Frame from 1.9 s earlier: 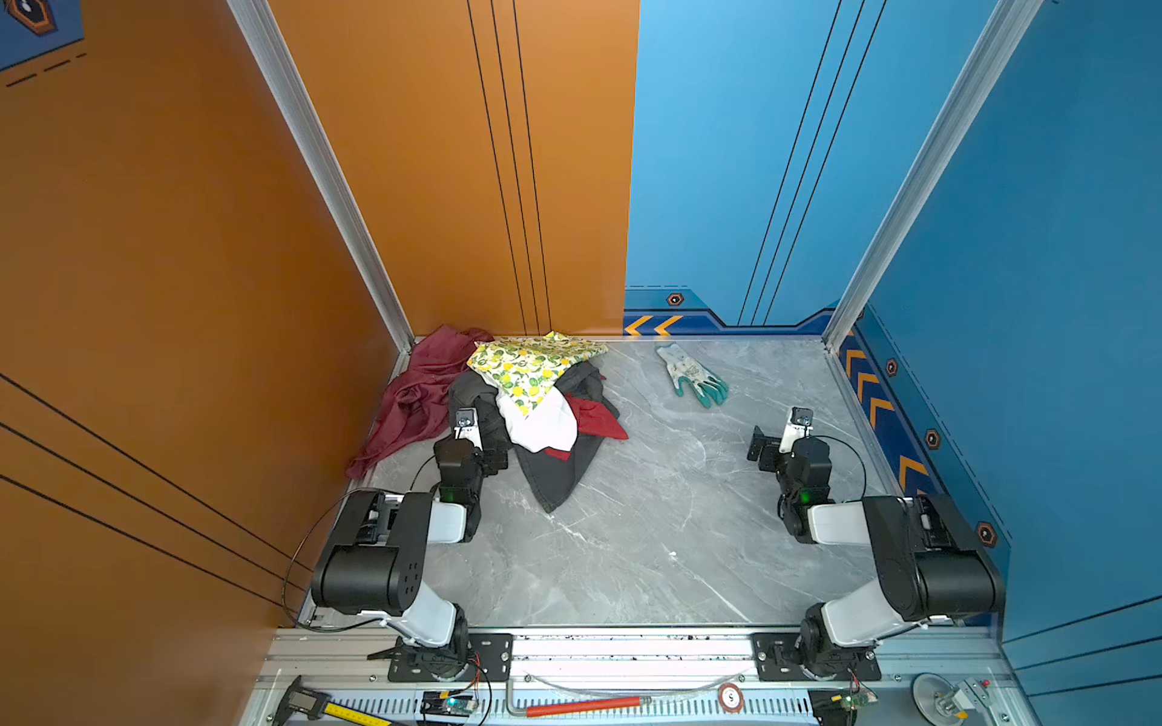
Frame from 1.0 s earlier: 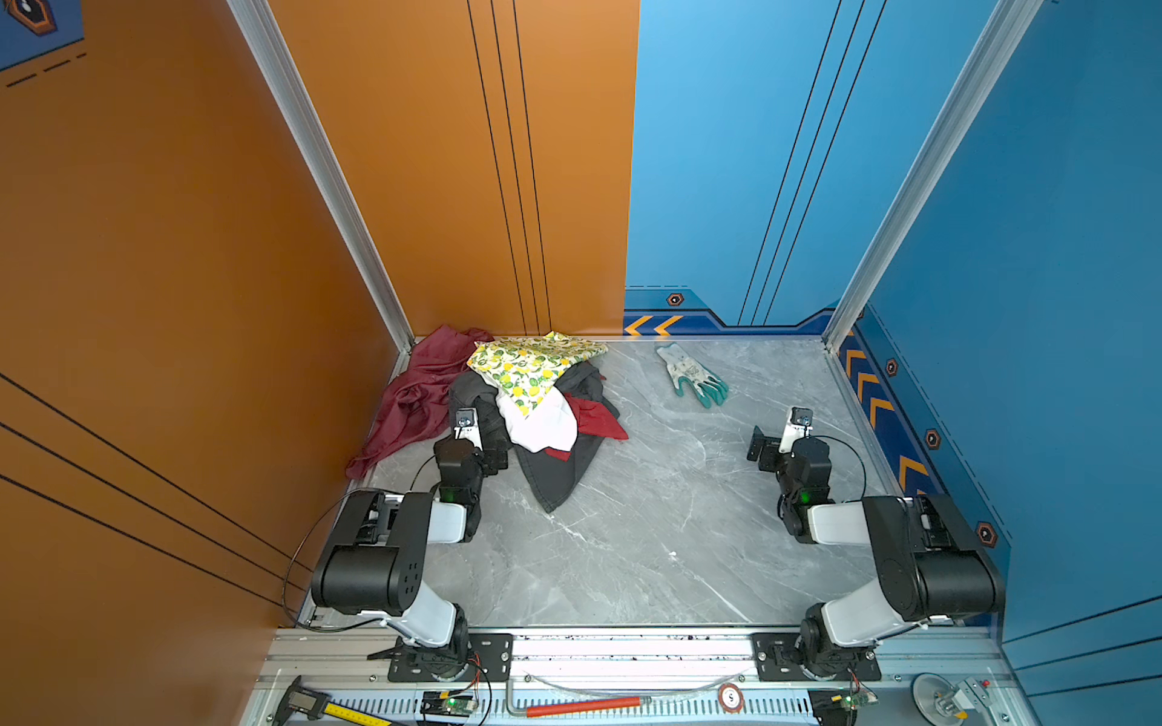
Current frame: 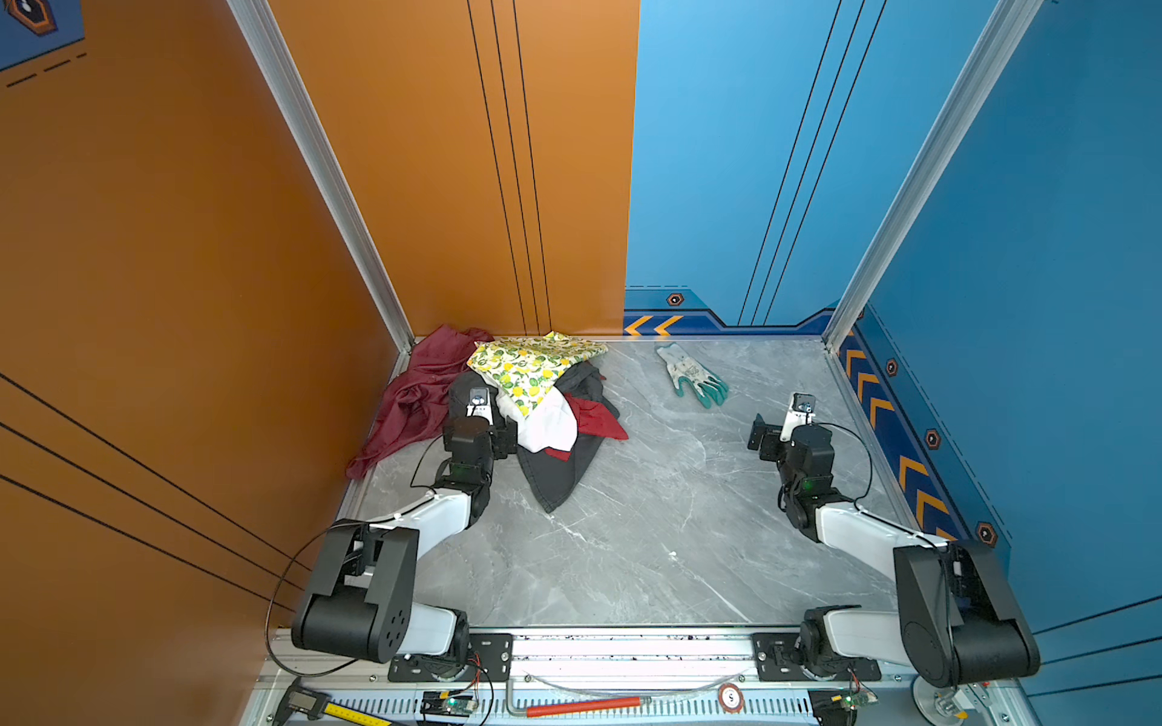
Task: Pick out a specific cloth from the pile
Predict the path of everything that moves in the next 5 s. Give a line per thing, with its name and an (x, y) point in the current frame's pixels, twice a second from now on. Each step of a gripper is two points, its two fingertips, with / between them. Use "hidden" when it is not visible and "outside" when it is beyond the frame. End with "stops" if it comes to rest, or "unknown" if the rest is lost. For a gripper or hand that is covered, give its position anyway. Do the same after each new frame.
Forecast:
maroon shirt: (416, 394) (416, 394) (416, 394) (416, 394) (416, 394) (419, 390) (428, 382) (430, 377) (428, 371) (424, 366) (423, 357)
robot's left gripper: (463, 419)/(507, 419) (465, 407)/(511, 405) (445, 412)/(489, 396) (434, 434)/(466, 402) (421, 444)/(446, 407) (417, 430)/(440, 393) (417, 401)/(443, 371) (430, 379)/(431, 379) (411, 335)/(412, 335) (405, 314)/(405, 314) (400, 281)/(400, 281)
robot's right gripper: (758, 417)/(805, 422) (753, 398)/(802, 405) (677, 415)/(722, 405) (616, 457)/(653, 429) (589, 475)/(622, 441) (589, 472)/(622, 438) (595, 467)/(628, 435) (601, 464)/(634, 433) (603, 458)/(638, 427) stops

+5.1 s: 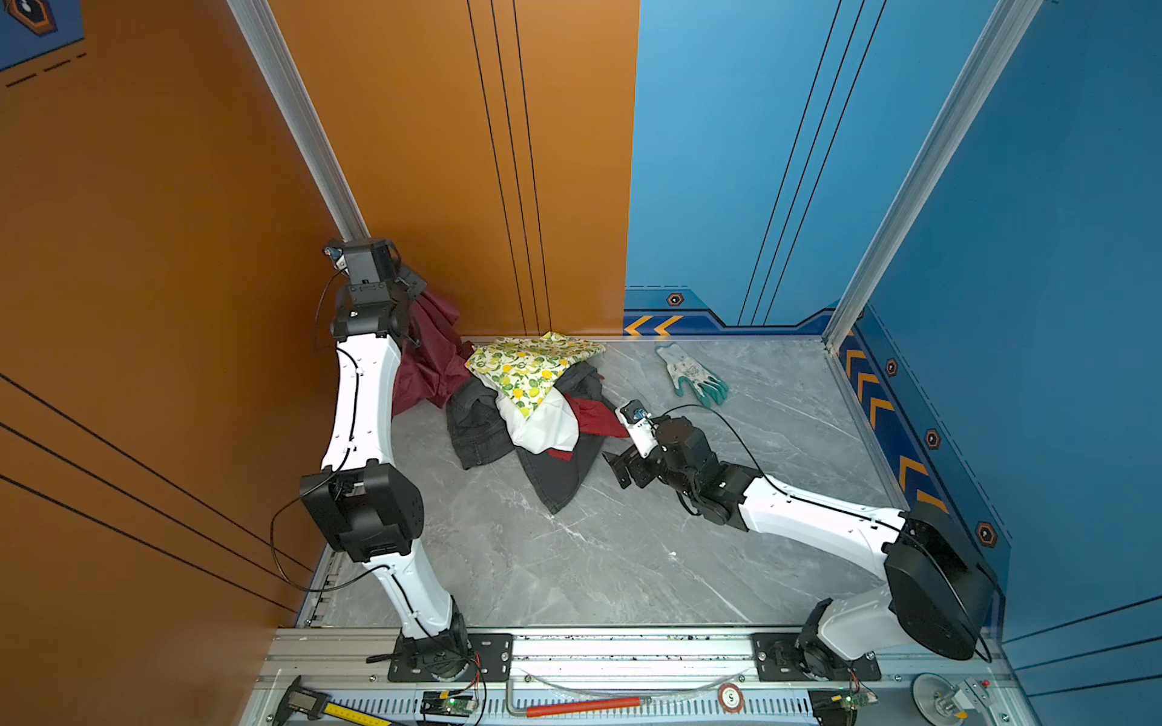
maroon shirt: (423, 356) (432, 349) (455, 332) (499, 319) (547, 333) (574, 361) (585, 383) (586, 383) (585, 383) (595, 376) (643, 354)
robot's left gripper: (399, 278)/(400, 278) (405, 257)/(405, 256) (434, 227)/(434, 227) (492, 206)/(492, 206) (560, 213)/(561, 213) (604, 251)/(604, 250) (622, 288)/(623, 288) (627, 293)/(627, 293) (624, 293)/(624, 293) (606, 305)/(607, 305) (581, 313)/(611, 303)
robot's right gripper: (604, 453)/(640, 424) (604, 452)/(639, 423) (597, 433)/(634, 405) (605, 404)/(645, 378) (600, 376)/(640, 347) (592, 356)/(632, 325) (591, 349)/(629, 321) (589, 346)/(625, 322) (603, 329)/(604, 329) (613, 324)/(613, 324) (670, 285)/(670, 285)

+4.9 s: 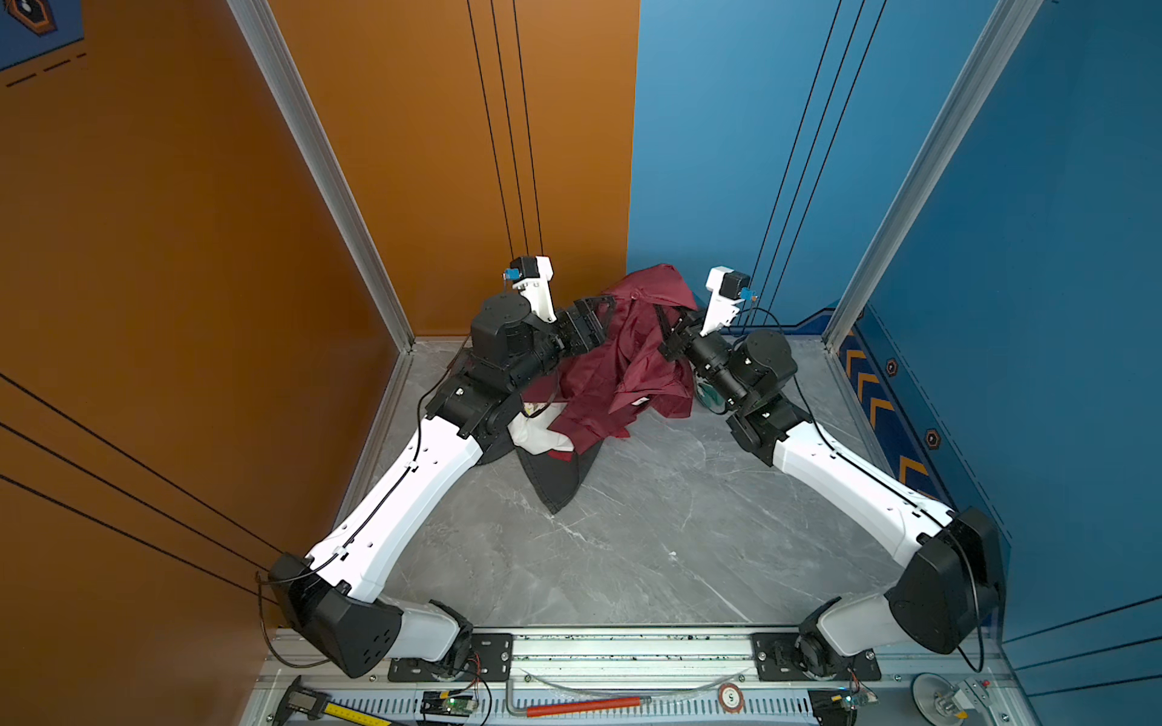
maroon shirt: (628, 358) (703, 338) (817, 354) (865, 374) (845, 381) (825, 412) (804, 450) (796, 466) (790, 476) stops
robot's left gripper: (584, 309)/(612, 299) (585, 334)/(620, 329) (628, 369)/(675, 383) (655, 393)/(700, 415) (654, 392)/(699, 415) (649, 393)/(695, 415) (648, 394)/(693, 416) (638, 401)/(684, 423) (593, 397)/(640, 411) (528, 392)/(576, 396) (462, 419)/(510, 412)
robot's right gripper: (655, 294)/(655, 294) (741, 257)/(741, 257) (884, 259)/(884, 259) (931, 293)/(931, 293) (889, 295)/(889, 295) (865, 337)/(865, 338) (845, 394)/(846, 394) (826, 432)/(827, 432) (805, 449)/(805, 450) (795, 440)/(797, 442) (784, 435)/(804, 448)

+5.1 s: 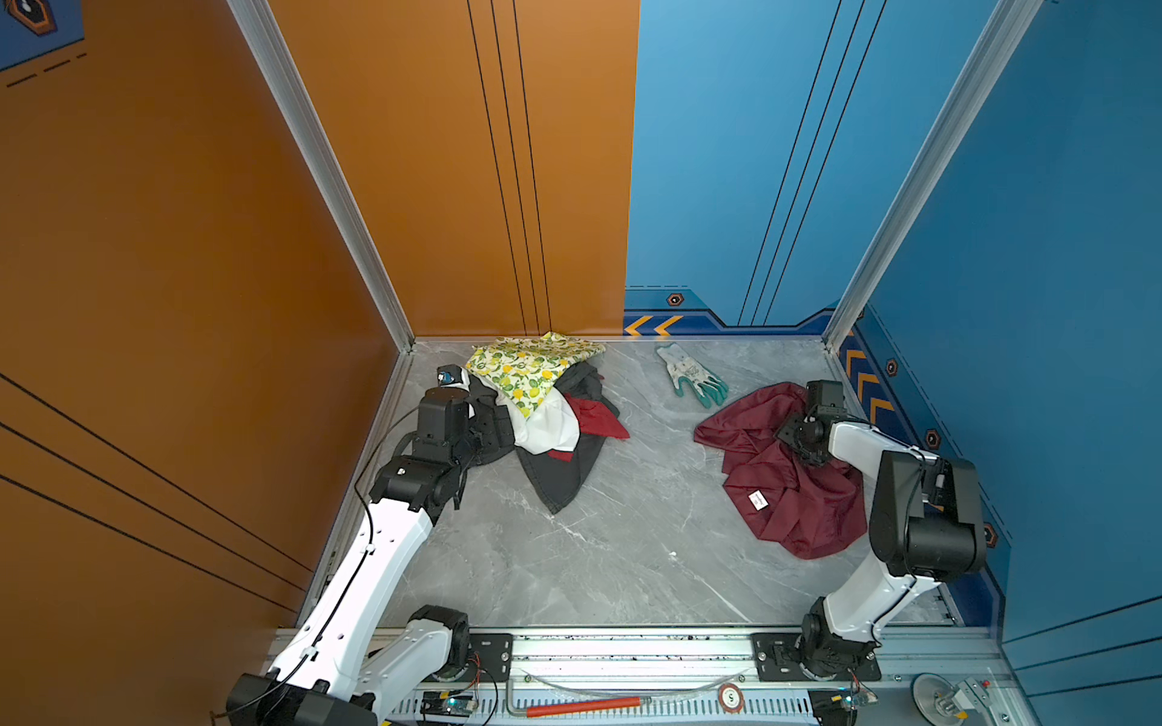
maroon shirt: (786, 468) (786, 468) (786, 468) (786, 468) (786, 471) (791, 475) (798, 480) stops
robot's left gripper: (458, 421)/(507, 413) (462, 430)/(509, 422) (462, 428)/(508, 420) (464, 430)/(510, 422) (465, 429)/(511, 421) (465, 428)/(511, 420) (466, 428)/(511, 420) (467, 428)/(512, 420) (455, 437)/(501, 430) (439, 445)/(484, 438) (453, 444)/(496, 441)
robot's right gripper: (782, 432)/(806, 448) (788, 397)/(827, 419) (766, 375)/(810, 388) (726, 404)/(757, 411) (733, 428)/(761, 437) (747, 446)/(774, 455) (763, 452)/(791, 463) (770, 447)/(806, 463) (769, 404)/(814, 413) (770, 449)/(815, 458) (759, 427)/(803, 434)

